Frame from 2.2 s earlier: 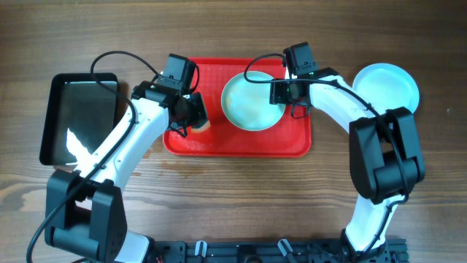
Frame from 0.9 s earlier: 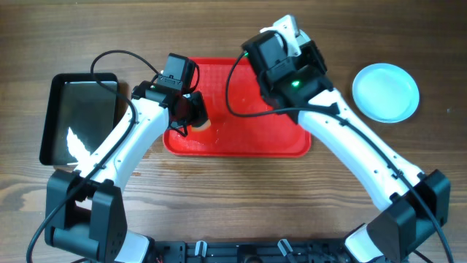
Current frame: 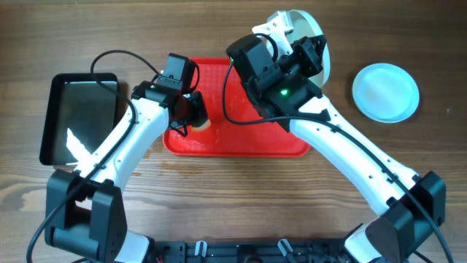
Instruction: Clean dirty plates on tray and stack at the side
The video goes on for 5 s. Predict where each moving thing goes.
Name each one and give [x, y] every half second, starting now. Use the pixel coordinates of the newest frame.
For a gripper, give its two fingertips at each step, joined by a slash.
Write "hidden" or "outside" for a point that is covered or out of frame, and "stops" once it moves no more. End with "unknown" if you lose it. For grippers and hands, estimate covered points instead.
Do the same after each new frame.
pale green plate: [298, 51] [295, 75] [342, 85] [398, 86] [390, 90] [385, 93] stops
green and orange sponge: [199, 121] [199, 121] [199, 121] [199, 121] hidden [93, 113] [80, 130] [74, 143] stops
robot's left gripper: [198, 114]/[198, 114] [198, 113]/[198, 113] [199, 112]/[199, 112] [199, 112]/[199, 112] [201, 104]/[201, 104] [111, 96]/[111, 96] [73, 131]/[86, 108] [89, 112]/[102, 79] [99, 116]/[111, 82] stops
robot's right gripper: [322, 39]/[322, 39] [303, 64]/[303, 64] [391, 68]/[391, 68] [418, 108]/[420, 111] [376, 93]/[378, 97] [270, 117]/[281, 121] [224, 151]/[240, 152] [219, 158]/[235, 158] [254, 165]/[292, 158] [251, 164]/[290, 158] [251, 174]/[284, 158]

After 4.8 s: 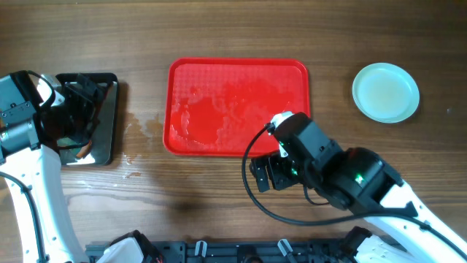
robot's left gripper: [99, 115]/[111, 82] [100, 115]/[112, 82] [100, 116]/[112, 82] [100, 116]/[112, 82] [100, 116]/[112, 82] [100, 116]/[112, 82] [100, 115]/[112, 82] [96, 142]/[114, 108] [138, 147]/[165, 138] [132, 141]/[162, 139] [121, 139]/[156, 137]
robot's right gripper: [251, 168]/[288, 153] [253, 179]/[281, 160] [290, 156]/[321, 140] [321, 137]/[358, 129] [324, 138]/[364, 130] [329, 136]/[370, 130] stops

